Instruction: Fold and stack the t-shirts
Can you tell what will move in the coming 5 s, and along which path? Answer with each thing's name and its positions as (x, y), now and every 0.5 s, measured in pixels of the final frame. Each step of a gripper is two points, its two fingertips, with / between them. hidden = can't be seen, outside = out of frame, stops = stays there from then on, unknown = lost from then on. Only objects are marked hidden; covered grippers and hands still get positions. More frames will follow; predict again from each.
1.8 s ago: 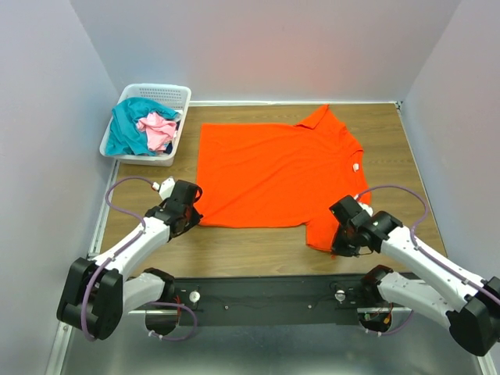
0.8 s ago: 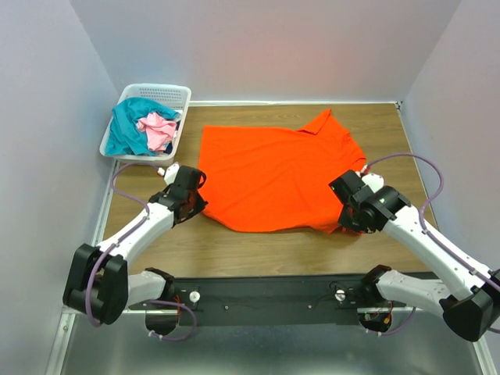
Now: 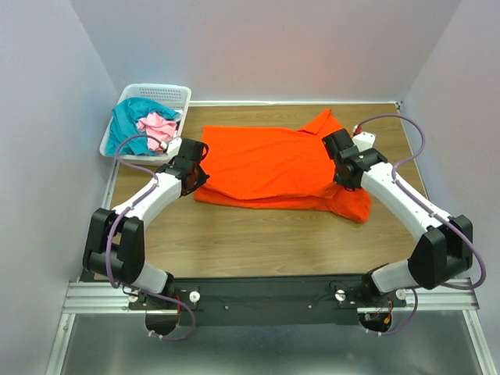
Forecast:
robot's left gripper: (200, 180)/(200, 180) (197, 176)/(197, 176) (197, 176)/(197, 176) (183, 175)/(204, 162) (202, 174)/(223, 163) (201, 182)/(223, 172) (199, 181)/(221, 172) (200, 183)/(221, 174) (199, 166)/(219, 156) (198, 157)/(220, 147) (201, 177)/(222, 168)
robot's right gripper: (349, 182)/(349, 182) (346, 169)/(346, 169) (334, 156)/(334, 156) (318, 153)/(343, 150) (303, 176)/(325, 180) (294, 167)/(315, 171) (285, 141)/(305, 145) (301, 174)/(323, 178) (307, 180)/(330, 184) (303, 176)/(325, 180) (277, 177)/(297, 180)

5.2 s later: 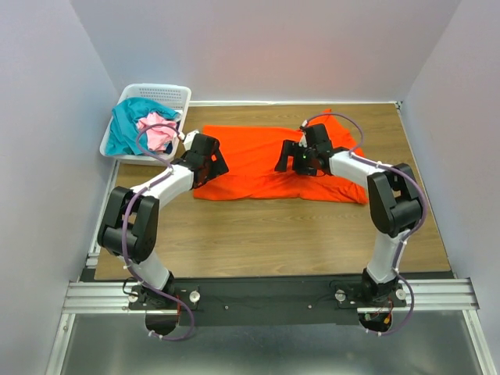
orange t-shirt: (281, 162) (282, 161) (283, 160) (287, 173) (290, 186) (288, 192) stops
robot's left gripper: (201, 178)/(222, 169) (211, 172)/(233, 164) (208, 183)/(229, 175) (207, 193)/(228, 184) (213, 215)/(234, 205) (203, 191)/(226, 179) (197, 154)/(215, 144) (194, 157)/(207, 151) (198, 158)/(202, 156) (202, 158)/(202, 158) (204, 159)/(204, 159)
robot's right gripper: (275, 169)/(295, 173) (310, 176)/(332, 182) (334, 178)/(356, 188) (338, 193)/(360, 204) (348, 209)/(370, 224) (350, 172)/(372, 186) (339, 162)/(360, 175) (338, 163)/(359, 175) (338, 164)/(359, 176) (337, 159)/(358, 170) (330, 133)/(347, 141)

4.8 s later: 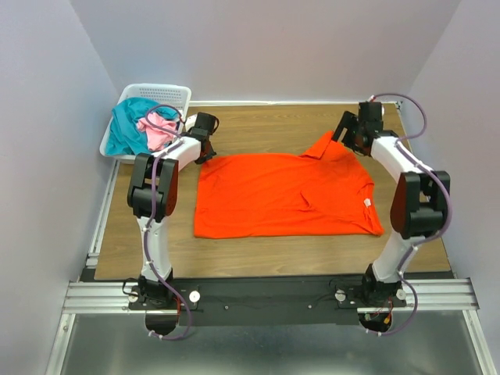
orange t-shirt: (288, 192) (288, 192) (288, 192) (288, 193) (288, 198) (288, 202) (288, 205) (288, 206) (287, 207) (287, 206) (289, 200)
robot's left gripper: (204, 159)/(204, 159) (205, 159)/(205, 159) (205, 159)/(205, 159) (203, 160)/(203, 160) (201, 170)/(201, 170) (201, 174)/(201, 174) (200, 180)/(200, 180) (184, 193)/(206, 182) (206, 182)/(228, 174) (205, 195)/(227, 187) (202, 197)/(224, 189)
robot's right gripper: (334, 138)/(354, 147) (327, 133)/(341, 138) (327, 134)/(327, 134) (338, 134)/(338, 134) (352, 154)/(352, 154) (360, 177)/(360, 177) (360, 201)/(360, 201) (351, 209)/(367, 222) (328, 196)/(349, 208) (321, 202)/(340, 215) (324, 188)/(344, 200)

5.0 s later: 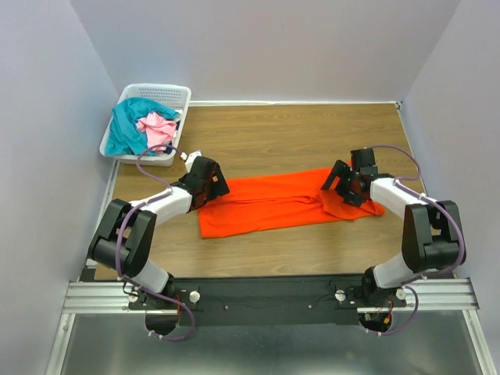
robot's left gripper: (202, 197)/(224, 189) (203, 212)/(226, 205) (198, 202)/(222, 193) (206, 207)/(229, 200) (208, 208)/(231, 201) (208, 210)/(231, 203) (207, 211)/(230, 203) (207, 211)/(230, 204) (206, 211)/(229, 203) (204, 209)/(227, 202) (205, 206)/(228, 199)
robot's right gripper: (324, 188)/(344, 200) (321, 179)/(342, 187) (289, 204)/(310, 205) (298, 193)/(322, 194) (305, 194)/(329, 193) (314, 195)/(328, 194) (318, 197)/(327, 197) (325, 196)/(325, 196) (321, 196)/(321, 196) (313, 205)/(313, 205) (301, 201)/(325, 202)

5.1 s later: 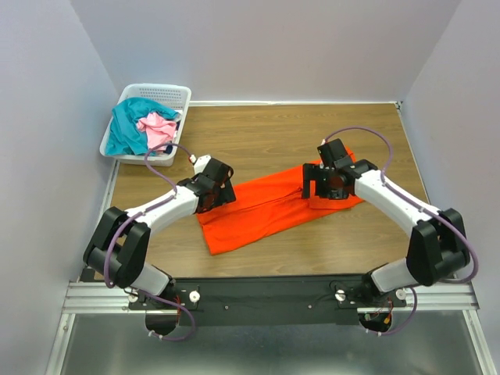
orange t-shirt: (281, 201) (284, 202) (286, 191) (287, 177) (284, 177) (282, 176) stops
robot's left gripper: (205, 204)/(229, 198) (219, 199)/(243, 194) (234, 208)/(258, 205) (261, 216)/(284, 213) (269, 222)/(293, 218) (262, 212)/(288, 211) (241, 235)/(265, 234) (253, 241)/(261, 241) (256, 244)/(260, 243) (257, 244)/(257, 244) (254, 245)/(254, 245)
robot's right gripper: (304, 196)/(329, 197) (323, 185)/(347, 193) (315, 161)/(337, 167) (292, 129)/(312, 130) (269, 127)/(288, 126) (276, 109)/(298, 110) (315, 155)/(339, 162) (321, 179)/(345, 188) (322, 186)/(345, 195) (310, 215)/(332, 222) (306, 244)/(324, 250)

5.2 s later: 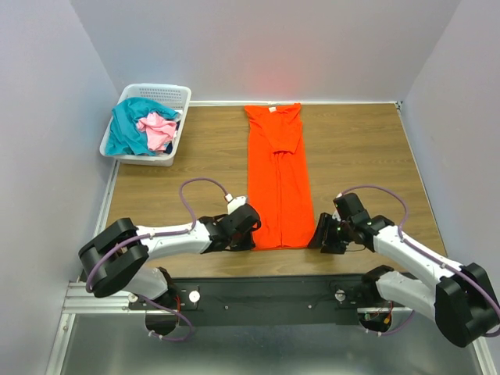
orange t-shirt: (279, 177) (279, 177) (279, 182) (279, 182) (279, 173) (279, 164) (279, 160) stops
robot's left gripper: (254, 245)/(254, 245) (254, 245)/(254, 245) (250, 249)/(250, 249) (254, 244)/(254, 244) (262, 211)/(262, 211) (258, 182)/(258, 182) (258, 163)/(258, 163) (255, 157)/(255, 157) (253, 159)/(253, 159) (242, 157)/(264, 156) (233, 174)/(256, 172)
robot's right gripper: (308, 246)/(320, 250) (308, 243)/(315, 246) (311, 253)/(311, 253) (309, 242)/(309, 242) (310, 218)/(310, 218) (306, 189)/(306, 189) (305, 170)/(305, 170) (306, 165)/(306, 165) (302, 165)/(302, 165) (297, 159)/(308, 162) (282, 166)/(302, 171)

